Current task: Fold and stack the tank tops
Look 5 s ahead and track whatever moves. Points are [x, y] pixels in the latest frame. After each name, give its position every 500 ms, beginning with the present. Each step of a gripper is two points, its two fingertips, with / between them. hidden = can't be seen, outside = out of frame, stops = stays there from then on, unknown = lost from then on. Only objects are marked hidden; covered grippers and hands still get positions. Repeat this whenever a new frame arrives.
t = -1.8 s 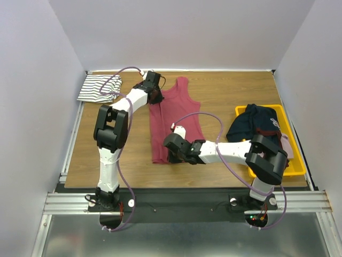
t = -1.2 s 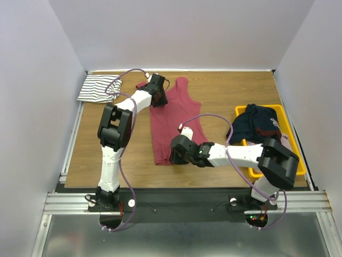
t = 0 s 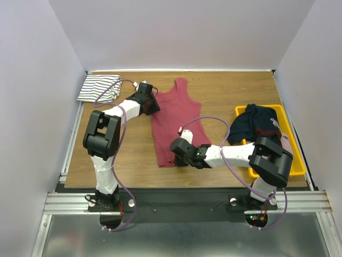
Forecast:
maroon tank top: [178, 126] [175, 129] [172, 131] stops
robot's left gripper: [155, 111]/[159, 109] [153, 111]/[158, 109] [153, 108]/[160, 105] [161, 99]/[167, 97] [183, 140]/[190, 140] [193, 154]/[201, 155] [197, 160]/[205, 163] [198, 163]/[206, 166] [202, 167]/[202, 167] [199, 169]/[199, 169] [200, 170]/[201, 170]
robot's right gripper: [175, 161]/[176, 161] [163, 166]/[164, 166] [156, 161]/[160, 160] [195, 117]/[198, 118] [201, 114]/[204, 115] [200, 114]/[203, 116] [200, 113]/[203, 114] [200, 111]/[203, 113] [200, 113]/[203, 114] stops

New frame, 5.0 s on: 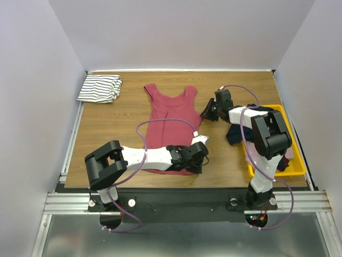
robot's left gripper: [201, 170]/[201, 170] [204, 172]/[205, 172] [195, 167]/[195, 167] [185, 165]/[185, 165] [180, 168]/[180, 168] [177, 170]/[178, 170] [174, 167]/[180, 166] [168, 154]/[169, 154] [175, 161]/[176, 161] [178, 165]/[178, 165] [178, 166]/[178, 166]
robot's right gripper: [200, 116]/[202, 117] [206, 115]/[206, 115] [205, 106]/[205, 106] [183, 104]/[183, 104] [178, 106]/[178, 106] [175, 107]/[176, 108] [173, 107]/[178, 108] [174, 105]/[178, 105] [174, 111]/[178, 111] [175, 113]/[178, 112] [174, 116]/[176, 116]

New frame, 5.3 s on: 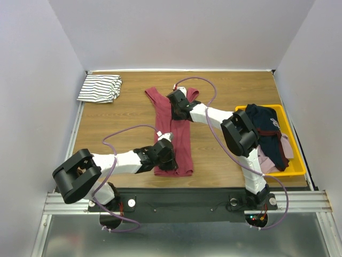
maroon tank top: [173, 131] [173, 131] [173, 131] [173, 131] [173, 132] [173, 132] [173, 132] [172, 138] [170, 140] [169, 132] [169, 128]
robot's left gripper: [177, 167]/[177, 167] [176, 168]/[176, 167] [173, 159]/[179, 158] [152, 160]/[159, 156] [150, 174]/[159, 169] [154, 174]/[161, 170] [158, 173]/[158, 173] [158, 180]/[158, 180] [160, 179]/[160, 179] [157, 153]/[157, 153] [156, 134]/[156, 134]
robot's right gripper: [176, 116]/[176, 116] [176, 116]/[176, 116] [175, 108]/[181, 108] [192, 141]/[197, 141] [191, 162]/[201, 163] [186, 172]/[195, 173] [188, 173]/[191, 174] [196, 177]/[196, 177] [188, 175]/[188, 175] [184, 151]/[184, 151] [183, 135]/[184, 135]

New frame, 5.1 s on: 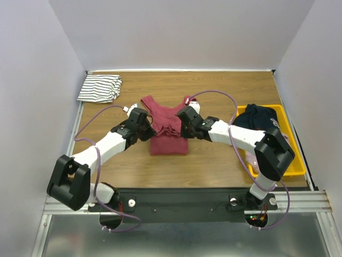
maroon tank top: [169, 127] [169, 124] [170, 120] [170, 120] [170, 120] [170, 120] [172, 125] [174, 130] [172, 146] [170, 154] [170, 154]
robot's left gripper: [155, 133]/[155, 133] [157, 125]/[157, 125] [158, 121]/[162, 118] [157, 113]/[160, 111] [162, 133]/[162, 133] [160, 139]/[162, 138] [160, 139]/[162, 137] [158, 142]/[160, 140] [155, 141]/[158, 139] [155, 132]/[158, 130] [156, 122]/[158, 120]
robot's right gripper: [183, 133]/[184, 133] [183, 126]/[184, 126] [182, 121]/[188, 122] [180, 113]/[188, 114] [173, 119]/[179, 119] [177, 111]/[183, 111] [175, 110]/[181, 110] [177, 124]/[182, 124] [177, 151]/[183, 150] [172, 128]/[179, 128] [169, 118]/[172, 118]

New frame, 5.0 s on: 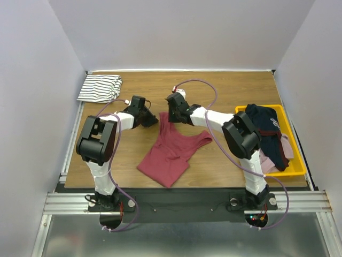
robot's left gripper: [156, 122]/[158, 120] [161, 120]/[163, 118] [167, 119]/[169, 117] [171, 120]/[173, 119] [175, 121]/[177, 119] [176, 121]/[178, 120] [177, 121]/[178, 120] [177, 121]/[179, 121] [176, 120]/[177, 119] [170, 118]/[172, 117] [173, 125]/[175, 124]
robot's right gripper: [169, 118]/[172, 118] [172, 118]/[174, 118] [174, 117]/[175, 117] [176, 118]/[177, 118] [183, 113]/[184, 114] [176, 108]/[187, 111] [176, 111]/[185, 113] [179, 114]/[182, 115] [180, 112]/[180, 112] [181, 116]/[181, 116] [189, 120]/[189, 120]

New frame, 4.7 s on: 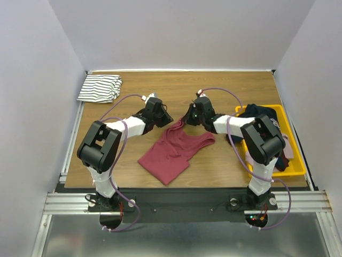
robot's left gripper: [171, 121]/[173, 120] [173, 130]/[175, 129] [174, 131]/[176, 130] [172, 129]/[176, 127] [184, 120]/[189, 119] [200, 137]/[205, 137] [203, 137]/[208, 138] [204, 138]/[208, 138] [202, 138]/[206, 138] [194, 122]/[198, 122] [190, 134]/[193, 134]
robot's right gripper: [183, 119]/[183, 119] [190, 117]/[190, 117] [191, 115]/[193, 116] [199, 107]/[208, 111] [217, 140]/[223, 142] [218, 146]/[223, 148] [218, 145]/[221, 147] [217, 133]/[217, 133] [214, 129]/[214, 129] [212, 126]/[212, 126] [208, 120]/[208, 120]

